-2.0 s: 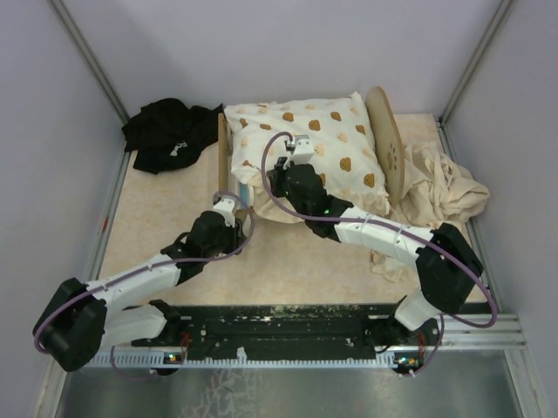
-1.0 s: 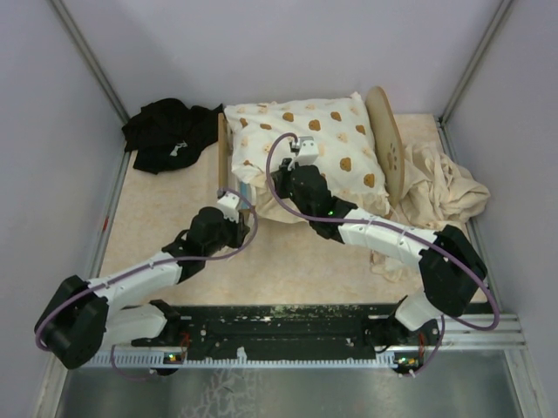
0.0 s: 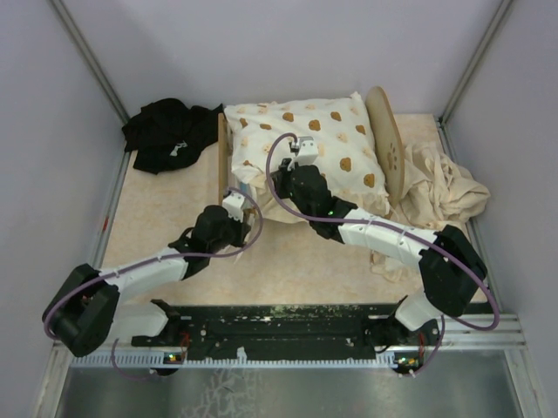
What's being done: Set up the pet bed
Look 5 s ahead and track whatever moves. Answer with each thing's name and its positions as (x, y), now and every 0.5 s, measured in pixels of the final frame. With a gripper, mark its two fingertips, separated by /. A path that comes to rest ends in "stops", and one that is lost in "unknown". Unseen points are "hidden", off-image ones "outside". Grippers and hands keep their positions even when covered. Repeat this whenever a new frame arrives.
robot's left gripper: (250, 227)/(250, 227) (249, 208)/(249, 208) (240, 178)/(240, 178) (230, 174)/(230, 174) (227, 191)/(227, 191) (219, 197)/(228, 195) (229, 220)/(236, 220) (228, 226)/(233, 226) (226, 227)/(231, 226) (230, 229)/(237, 228) (232, 234)/(232, 234)

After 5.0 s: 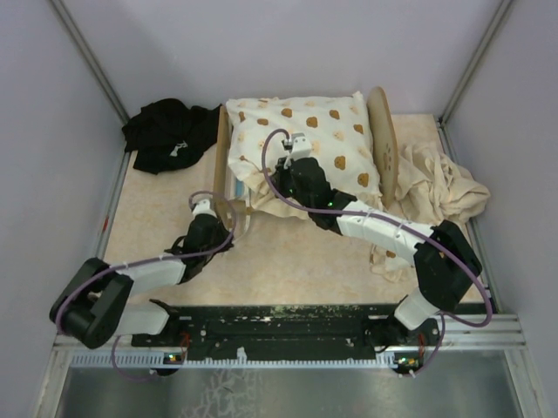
robot's left gripper: (232, 234)/(232, 234) (222, 246)/(222, 246) (221, 250)/(221, 250) (220, 251)/(220, 251) (218, 251)/(218, 251) (219, 251)/(219, 251) (222, 250)/(222, 250) (225, 242)/(225, 242) (227, 241)/(227, 241) (226, 241)/(226, 241) (227, 234)/(227, 234)
robot's right gripper: (271, 177)/(271, 177) (267, 180)/(268, 180) (257, 209)/(262, 201) (242, 247)/(241, 239) (238, 246)/(237, 239) (241, 243)/(241, 243) (212, 213)/(212, 212) (216, 226)/(216, 225) (220, 226)/(220, 226) (217, 220)/(217, 220) (237, 235)/(236, 227)

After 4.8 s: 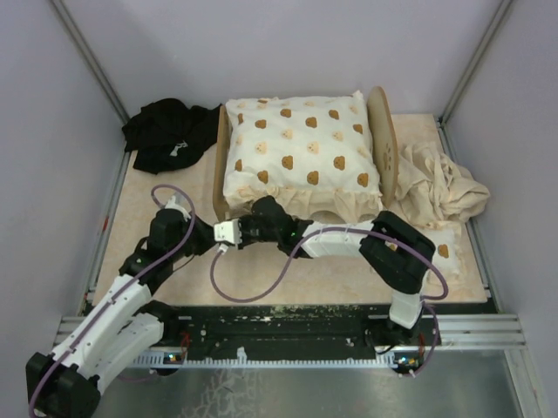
robot's left gripper: (225, 233)/(225, 233) (226, 235)/(226, 235) (225, 233)/(225, 233) (225, 233)/(225, 233) (224, 231)/(224, 231) (220, 230)/(220, 230) (217, 238)/(217, 238) (219, 239)/(219, 239) (220, 243)/(220, 243) (214, 248)/(222, 242) (208, 215)/(216, 206)
robot's right gripper: (227, 230)/(227, 225) (238, 252)/(236, 245) (229, 253)/(221, 246) (223, 242)/(214, 238) (218, 237)/(217, 237) (225, 269)/(224, 268) (246, 232)/(246, 231) (243, 220)/(243, 219) (237, 210)/(237, 209) stops

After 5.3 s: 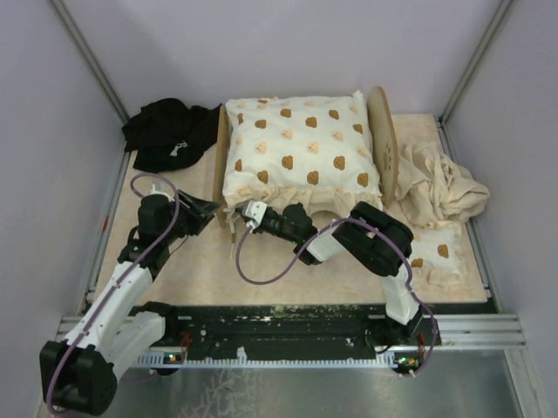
robot's left gripper: (213, 213)/(218, 204) (223, 215)/(227, 207) (224, 212)/(227, 205) (225, 210)/(226, 207) (225, 208)/(225, 208) (217, 202)/(217, 202) (211, 199)/(211, 199) (176, 160)/(176, 160) (174, 161)/(174, 161) (182, 189)/(182, 188) (196, 228)/(205, 222)
robot's right gripper: (234, 210)/(235, 209) (234, 210)/(234, 209) (234, 209)/(234, 209) (234, 209)/(234, 209) (234, 215)/(237, 209) (228, 233)/(234, 229) (232, 236)/(232, 236) (241, 236)/(241, 236) (247, 235)/(248, 234) (252, 237)/(259, 233) (250, 214)/(260, 209)

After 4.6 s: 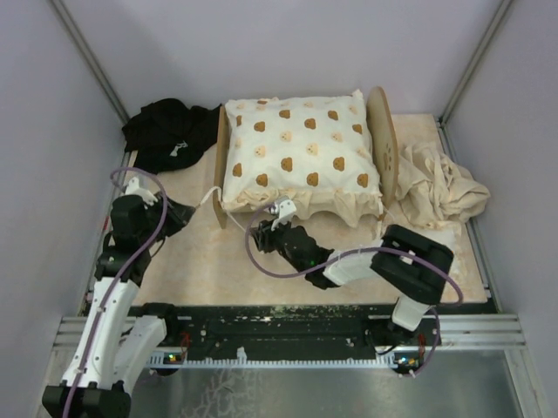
robot's left gripper: (188, 211)/(193, 208) (196, 228)/(204, 223) (183, 214)/(189, 211) (187, 201)/(202, 189) (202, 201)/(211, 188) (208, 205)/(210, 202) (204, 233)/(208, 228) (210, 221)/(216, 217) (229, 222)/(236, 218) (237, 216)/(238, 215) (227, 219)/(227, 219)
robot's right gripper: (251, 228)/(260, 223) (249, 209)/(259, 204) (256, 201)/(257, 201) (251, 217)/(251, 217) (250, 221)/(250, 221) (252, 224)/(253, 224) (248, 228)/(248, 227) (244, 226)/(245, 226) (244, 226)/(245, 226) (243, 225)/(244, 225) (274, 212)/(279, 209)

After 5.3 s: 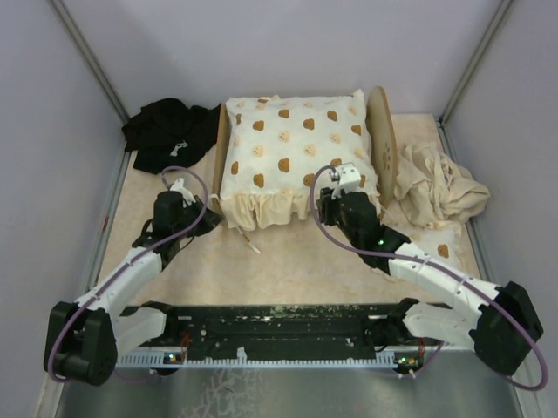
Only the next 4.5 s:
robot's left gripper: (222, 217)/(222, 217) (219, 218)/(226, 216) (227, 220)/(234, 217) (217, 215)/(217, 215) (205, 216)/(211, 213) (186, 177)/(199, 171) (199, 159)/(212, 156) (211, 196)/(219, 194) (216, 207)/(217, 207) (212, 227)/(219, 223)
robot's right gripper: (318, 201)/(328, 198) (342, 215)/(357, 212) (348, 207)/(356, 206) (360, 206)/(361, 206) (358, 207)/(366, 206) (341, 207)/(365, 203) (354, 195)/(384, 203) (350, 198)/(379, 205) (348, 200)/(375, 207) (347, 202)/(375, 208)

